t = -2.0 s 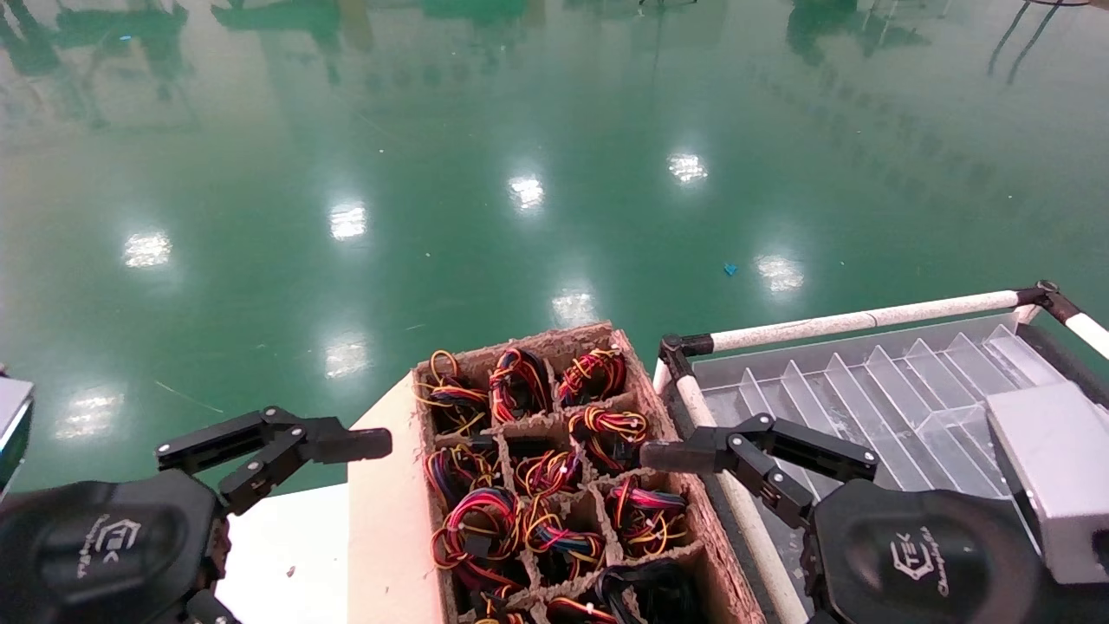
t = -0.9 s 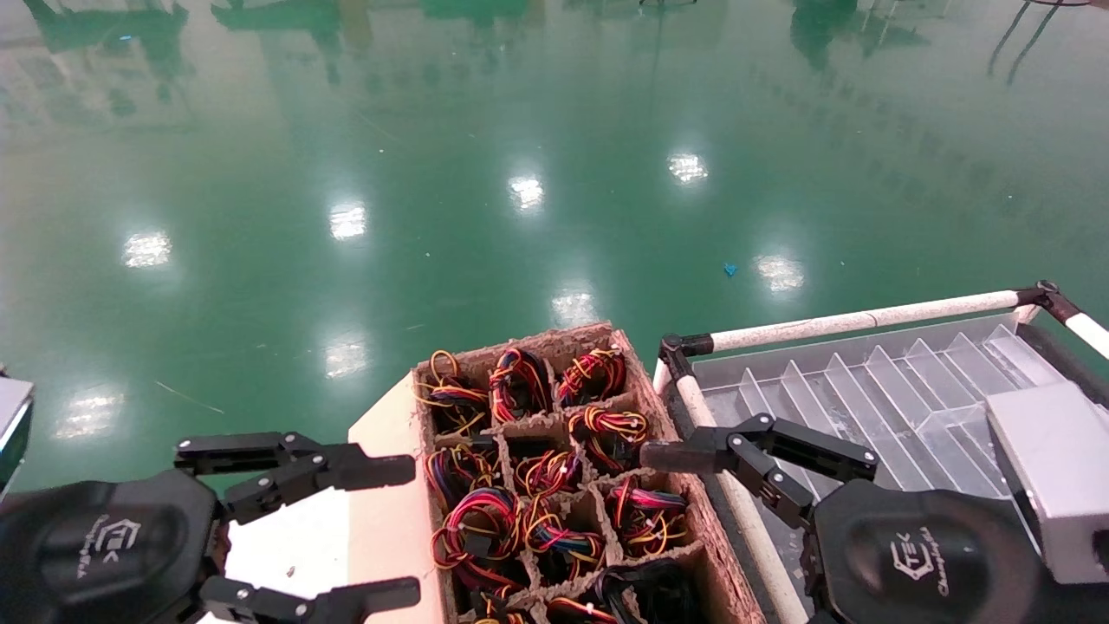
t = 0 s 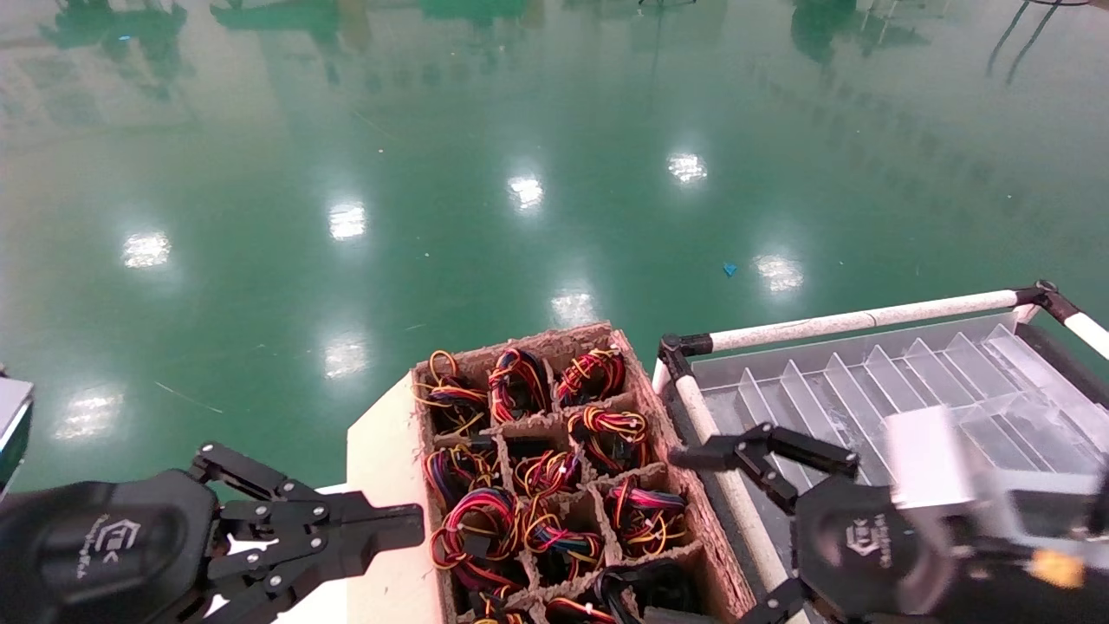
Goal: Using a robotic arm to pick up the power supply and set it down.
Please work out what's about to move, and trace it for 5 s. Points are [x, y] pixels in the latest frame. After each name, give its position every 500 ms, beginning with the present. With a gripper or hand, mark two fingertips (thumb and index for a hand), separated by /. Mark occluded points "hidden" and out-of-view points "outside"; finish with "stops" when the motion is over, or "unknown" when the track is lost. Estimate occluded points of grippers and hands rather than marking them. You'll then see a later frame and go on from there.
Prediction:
robot's left gripper: [423, 525]/[423, 509] [423, 531]/[422, 503] [415, 569]/[414, 473] [396, 612]/[398, 447] outside/[389, 438] stops
robot's right gripper: outside/[663, 500] outside/[661, 517] outside/[645, 543] outside/[663, 582] [678, 617]/[676, 600] [667, 578]/[667, 572] [673, 465]/[674, 460] [698, 435]/[698, 429] [689, 514]/[688, 507] [676, 550]/[668, 519] [671, 578]/[652, 513]

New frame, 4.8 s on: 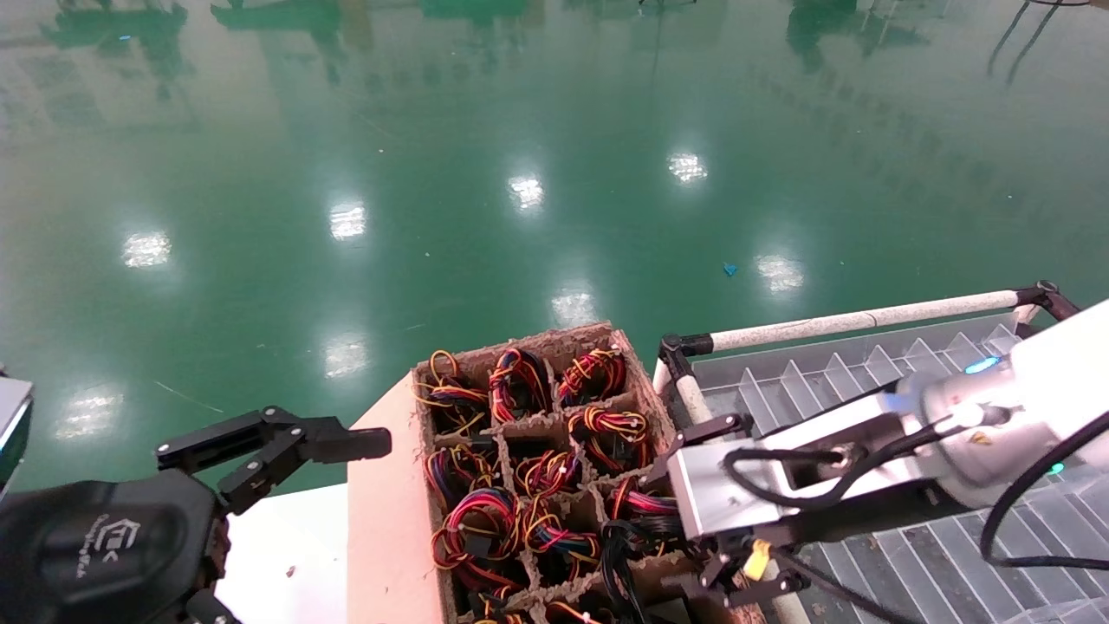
silver power supply with black cables: [662, 610] [662, 610] [662, 610] [662, 609] [652, 539] [628, 364] [663, 314] [738, 346] [759, 363] [771, 377] [769, 382]
robot's right gripper: [673, 567]/[657, 513] [667, 582]/[647, 514] [665, 576]/[652, 534] [666, 550]/[663, 537] [679, 429]/[678, 422] [742, 129]/[744, 119] outside [861, 97]/[861, 89] [876, 136]/[874, 129] [872, 167]/[870, 161] [818, 194]/[815, 189]

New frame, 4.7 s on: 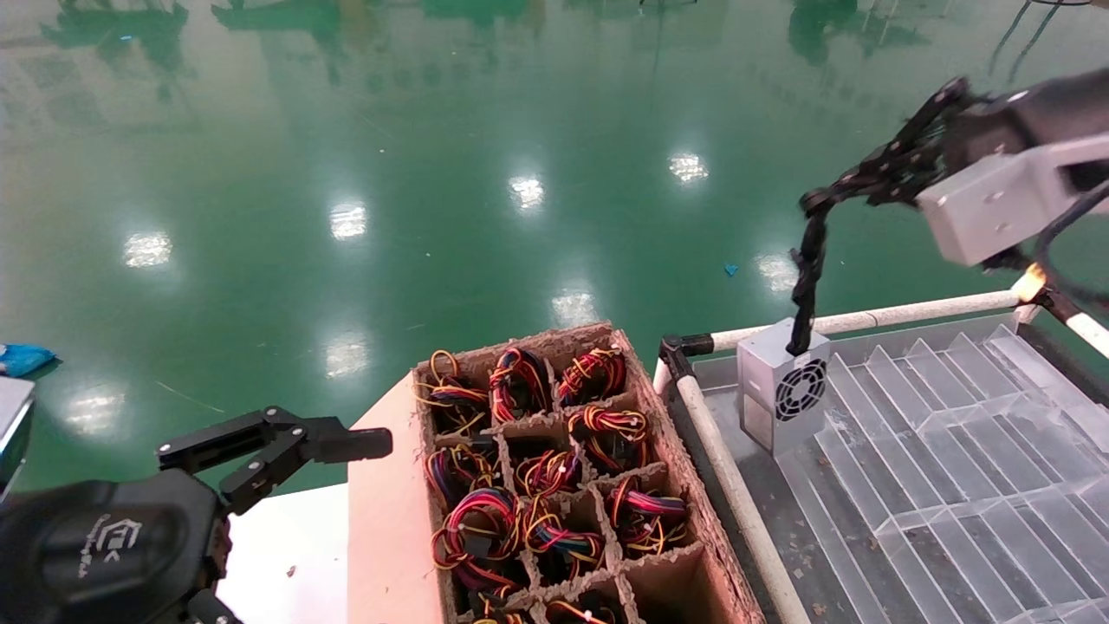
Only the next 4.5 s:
silver power supply with black cables: [783, 385] [759, 380] [734, 375] [728, 385] [734, 394] [745, 398] [756, 400] stops
passerby's hand: outside outside [265, 121]/[253, 137] [526, 88]/[516, 104] [741, 91]/[729, 107] outside outside outside outside outside
robot's right gripper: [852, 186]/[850, 181] [800, 194]/[797, 189] [756, 210]/[753, 205] [745, 231]/[742, 226] [786, 241]/[785, 236] [810, 242]/[808, 237] [796, 258]/[794, 254] [795, 266]/[790, 254] [781, 286]/[772, 248] [727, 338]/[729, 267]

